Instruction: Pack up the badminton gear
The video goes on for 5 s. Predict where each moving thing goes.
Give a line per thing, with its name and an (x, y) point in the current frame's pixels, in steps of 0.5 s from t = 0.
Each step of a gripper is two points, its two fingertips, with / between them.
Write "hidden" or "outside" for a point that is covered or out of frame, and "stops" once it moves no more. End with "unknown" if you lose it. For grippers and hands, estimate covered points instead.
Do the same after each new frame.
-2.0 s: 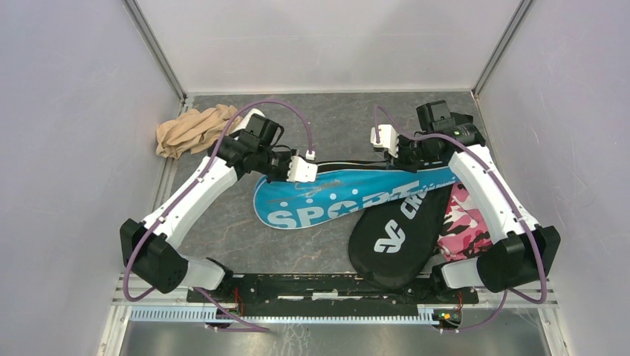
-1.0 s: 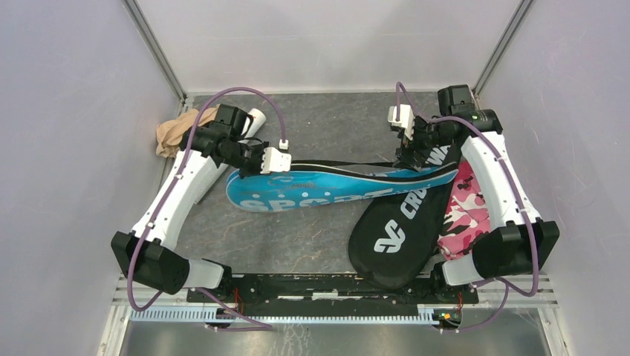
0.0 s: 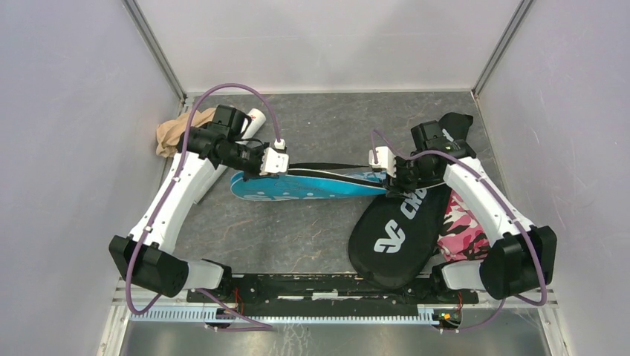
blue SPORT racket bag: (328, 183) (328, 185) (331, 186) (337, 188) (340, 192) (336, 197) stops
robot's left gripper: (280, 172)/(280, 177) (298, 165)/(296, 188) (341, 165)/(342, 191) (341, 183)/(341, 183) (333, 195)/(333, 196) (332, 204)/(332, 204) stops
robot's right gripper: (386, 194)/(386, 181) (380, 185)/(380, 185) (377, 185)/(377, 185) (376, 191)/(376, 187) (370, 198)/(370, 184) (368, 211)/(366, 197) (362, 213)/(359, 199) (360, 211)/(359, 206) (361, 208)/(361, 208) (364, 207)/(364, 207) (376, 203)/(376, 203)

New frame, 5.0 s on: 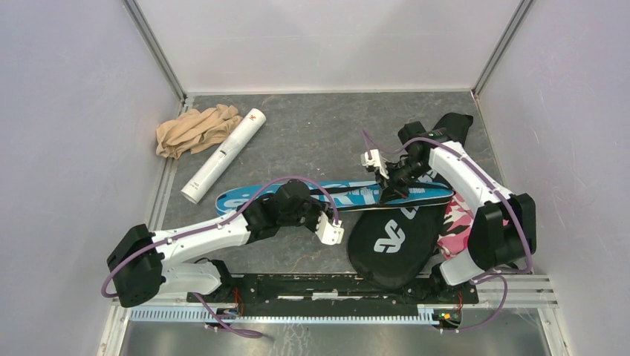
blue SPORT racket bag: (334, 197) (334, 197) (332, 197) (336, 195) (338, 194) (338, 193) (331, 188) (325, 178) (344, 170) (360, 184) (362, 190)
robot's left gripper: (329, 205)/(329, 206) (329, 203)/(329, 204) (328, 202)/(328, 203) (328, 197)/(328, 198) (327, 195)/(327, 196) (323, 199)/(323, 200) (329, 183)/(330, 183) (333, 148)/(334, 149) (369, 152)/(370, 153) (395, 183)/(397, 188) (390, 179)/(400, 205)
robot's right gripper: (378, 202)/(378, 202) (396, 198)/(396, 198) (424, 192)/(424, 192) (446, 184)/(446, 184) (453, 184)/(453, 184) (465, 177)/(465, 177) (454, 177)/(460, 168) (459, 156)/(470, 148) stops

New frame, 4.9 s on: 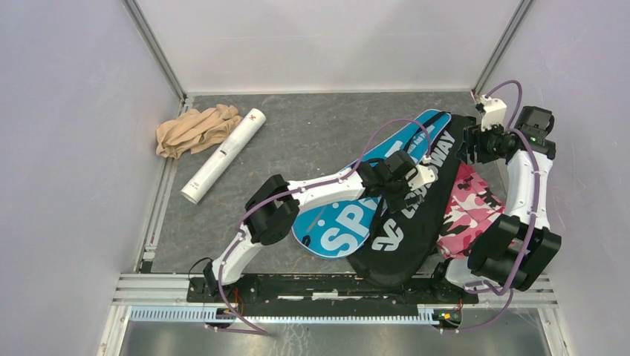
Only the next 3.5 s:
robot's left gripper: (393, 180)/(402, 205) (373, 161)/(384, 190) (296, 125)/(319, 146) (221, 114)/(251, 118) (222, 115)/(252, 120) (220, 126)/(250, 131) (224, 126)/(254, 133) (226, 126)/(255, 134)
robot's right gripper: (457, 154)/(474, 149) (441, 149)/(466, 139) (432, 137)/(457, 126) (444, 116)/(475, 105) (439, 134)/(471, 124) (438, 136)/(470, 123) stops

